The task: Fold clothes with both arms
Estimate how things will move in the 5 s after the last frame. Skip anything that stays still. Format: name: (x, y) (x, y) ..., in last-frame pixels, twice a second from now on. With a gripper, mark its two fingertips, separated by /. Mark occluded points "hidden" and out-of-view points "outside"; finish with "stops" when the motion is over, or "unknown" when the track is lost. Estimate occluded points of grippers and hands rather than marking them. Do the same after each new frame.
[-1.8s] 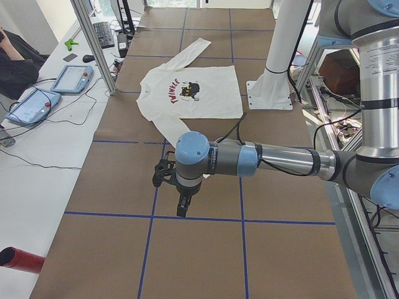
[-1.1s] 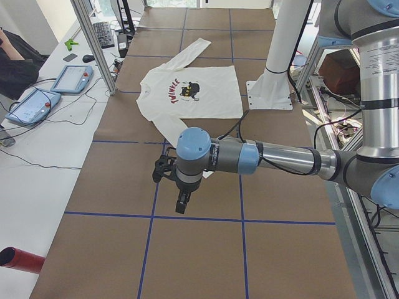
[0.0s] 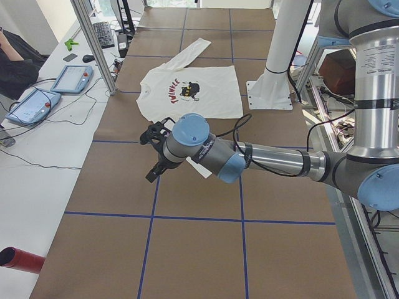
robot's right gripper: (196, 3)/outside (195, 15)/(194, 11) (196, 31)/(195, 28) (199, 37)/(198, 35) (200, 39)/(199, 37) (201, 40)/(200, 38) (200, 40)/(200, 39) (196, 38)/(196, 38) (186, 40)/(186, 40) (173, 50)/(173, 50) (165, 79)/(165, 78)

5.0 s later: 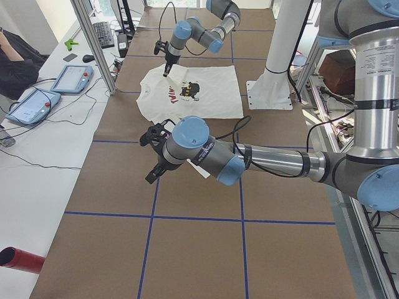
robot's left gripper: (152, 178)/(169, 162) (152, 178)/(169, 162) (152, 178)/(169, 162) (149, 176)/(166, 160) (147, 161)/(164, 147) (154, 152)/(168, 140) (181, 155)/(192, 143) (199, 158)/(208, 147) (209, 164)/(217, 155) (213, 168)/(221, 160) (215, 168)/(221, 162)
robot's right gripper: (165, 77)/(165, 77) (167, 91)/(167, 90) (165, 94)/(166, 92) (159, 92)/(165, 84) (149, 72)/(154, 64) (153, 47)/(154, 40) (164, 27)/(163, 21) (170, 25)/(168, 18) stops

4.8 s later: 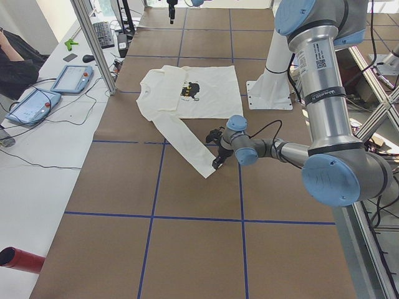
robot's left gripper: (215, 168)/(222, 161) (217, 166)/(219, 164) (215, 162)/(215, 162) (206, 156)/(206, 156) (203, 169)/(208, 163) (202, 170)/(211, 161) (204, 171)/(213, 162) (207, 170)/(216, 162) (209, 171)/(217, 163) (212, 166)/(212, 165) (212, 155)/(213, 155)

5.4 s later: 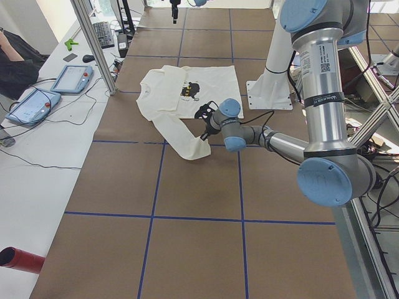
white long-sleeved printed shirt: (188, 102) (188, 99) (188, 96) (189, 94) stops
robot's left gripper: (203, 136)/(203, 136) (182, 114)/(182, 114) (161, 90)/(161, 90) (163, 69)/(163, 69) (176, 69)/(176, 69) (182, 63)/(182, 63) (184, 62)/(188, 59) (180, 65)/(189, 55) (164, 84)/(173, 73) (153, 107)/(163, 97) (154, 118)/(163, 106)
robot's right gripper: (175, 24)/(174, 18) (175, 24)/(174, 18) (176, 24)/(174, 18) (175, 24)/(174, 18) (175, 24)/(174, 18) (175, 24)/(174, 18) (175, 24)/(174, 18) (175, 26)/(173, 20) (175, 40)/(173, 33) (178, 56)/(177, 48) (178, 70)/(179, 61)

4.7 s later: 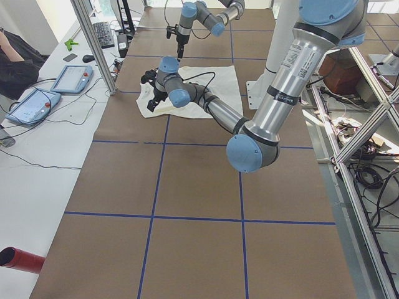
robot's left gripper: (152, 111)/(163, 102) (159, 123)/(166, 110) (165, 124)/(170, 110) stops
robot's right gripper: (179, 62)/(179, 54) (178, 73)/(179, 64) (180, 80)/(180, 72) (182, 84)/(182, 79) (183, 86)/(182, 80) (183, 86)/(183, 81) (183, 84)/(183, 84) stops

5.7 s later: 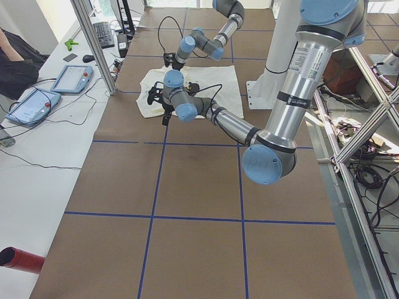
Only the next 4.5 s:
robot's left gripper: (166, 124)/(170, 110) (165, 124)/(170, 110) (165, 124)/(170, 111) (165, 122)/(170, 108) (172, 108)/(178, 94) (199, 104)/(203, 89) (227, 113)/(226, 99) (237, 117)/(235, 110) (240, 118)/(238, 111) (242, 119)/(241, 113)
robot's right gripper: (173, 75)/(173, 75) (171, 67)/(171, 67) (170, 66)/(169, 65) (167, 65)/(165, 58) (177, 59)/(176, 51) (200, 62)/(201, 56) (217, 64)/(219, 60) (221, 64)/(224, 61) stops

